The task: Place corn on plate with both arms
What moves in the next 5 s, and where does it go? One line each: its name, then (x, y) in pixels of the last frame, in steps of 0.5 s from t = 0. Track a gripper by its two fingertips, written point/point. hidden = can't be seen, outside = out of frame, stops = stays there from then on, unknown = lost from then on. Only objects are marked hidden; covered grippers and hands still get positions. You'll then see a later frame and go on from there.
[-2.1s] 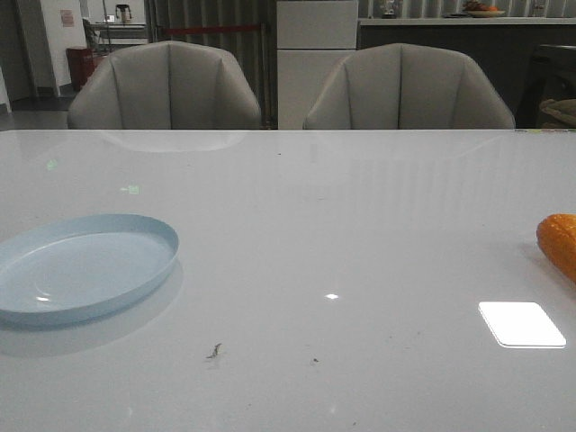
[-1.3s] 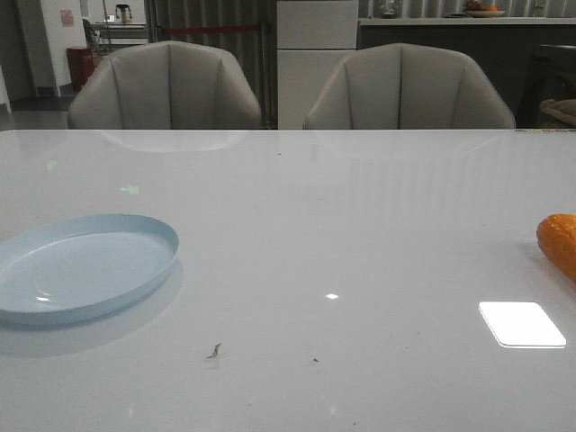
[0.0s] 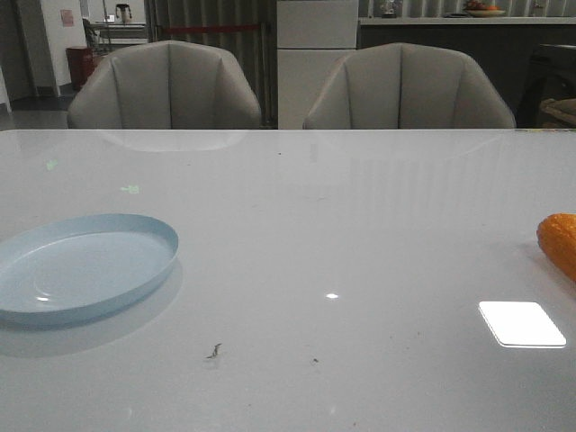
light blue plate: (76, 268) (76, 268) (76, 268) (76, 268) (75, 268) (74, 267) (105, 248) (206, 174) (270, 198) (301, 263) (301, 264)
robot's left gripper: outside outside outside outside/(20, 231) outside/(30, 254) outside/(23, 266) (24, 254)/(36, 252) (130, 148)/(140, 143) (217, 210)/(227, 206) (211, 265)/(233, 258) (205, 63)/(234, 55)

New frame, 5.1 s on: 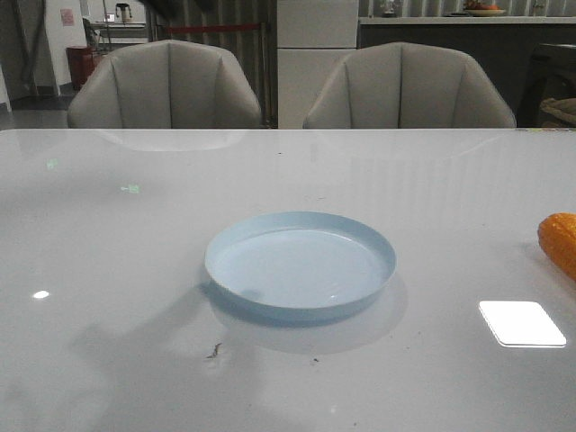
orange corn cob: (574, 252) (574, 252) (574, 252) (574, 247) (567, 224) (558, 200) (411, 175) (322, 227) (315, 253) stops
robot's left gripper: (180, 3)/outside outside outside outside outside outside outside outside outside outside outside
robot's right gripper: outside outside outside (561, 249)/outside (546, 278)/outside (522, 216)/(565, 211) (359, 168)/(398, 159) (285, 263)/(325, 246) (270, 217)/(317, 199) outside outside

